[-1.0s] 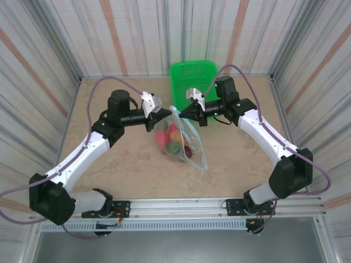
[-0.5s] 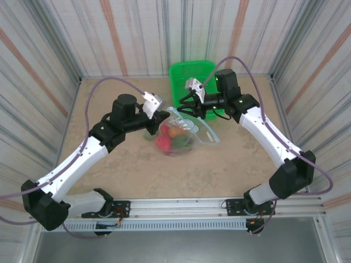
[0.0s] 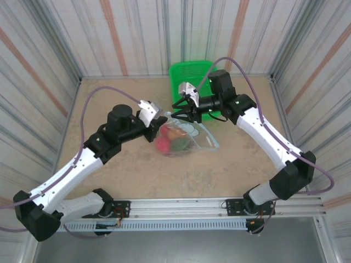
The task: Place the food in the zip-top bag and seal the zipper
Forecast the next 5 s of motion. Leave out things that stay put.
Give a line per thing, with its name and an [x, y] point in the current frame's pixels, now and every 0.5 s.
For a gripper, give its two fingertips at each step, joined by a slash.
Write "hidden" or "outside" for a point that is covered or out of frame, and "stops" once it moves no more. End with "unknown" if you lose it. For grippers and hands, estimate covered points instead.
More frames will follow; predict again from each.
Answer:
clear zip-top bag of toy food: [179, 136] [179, 136] [179, 137] [176, 135] [173, 133] [172, 134] [167, 136] [162, 136] [159, 137] [159, 138] [161, 143]
robot's left gripper: [166, 119]/[166, 119] [167, 120]/[167, 120] [166, 119]/[167, 121] [156, 105]/[165, 116] [167, 109]/[167, 110] [167, 112]/[167, 112] [157, 114]/[157, 114] [146, 113]/[146, 113] [136, 114]/[136, 114] [132, 115]/[132, 115] [130, 121]/[130, 121]
robot's right gripper: [172, 116]/[173, 108] [170, 118]/[170, 113] [169, 116]/[169, 115] [171, 103]/[171, 102] [170, 107]/[170, 106] [170, 110]/[170, 109] [170, 116]/[170, 115] [175, 121]/[175, 120] [187, 129]/[187, 128] [198, 133]/[198, 133] [202, 138]/[203, 137]

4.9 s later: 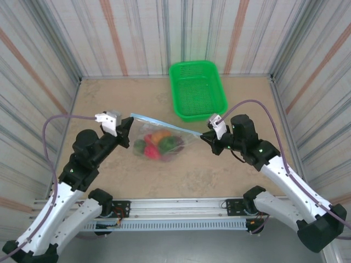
clear zip-top bag of toy food: [161, 140] [161, 156] [157, 150] [155, 148] stops
robot's left gripper: [131, 118]/[131, 118] [126, 136]/[126, 136] [121, 133]/[121, 133] [120, 134]/[124, 131] [114, 115]/[131, 108] [116, 120]/[136, 124] [101, 128]/[120, 127] [107, 123]/[125, 123] stops
robot's right gripper: [202, 136]/[202, 136] [200, 137]/[201, 136] [201, 121]/[211, 114] [210, 124]/[222, 119] [210, 127]/[229, 118] [208, 135]/[226, 128] [228, 118]/[248, 119] [237, 113]/[255, 116] [234, 125]/[251, 128] [234, 121]/[252, 123] [234, 121]/[251, 123]

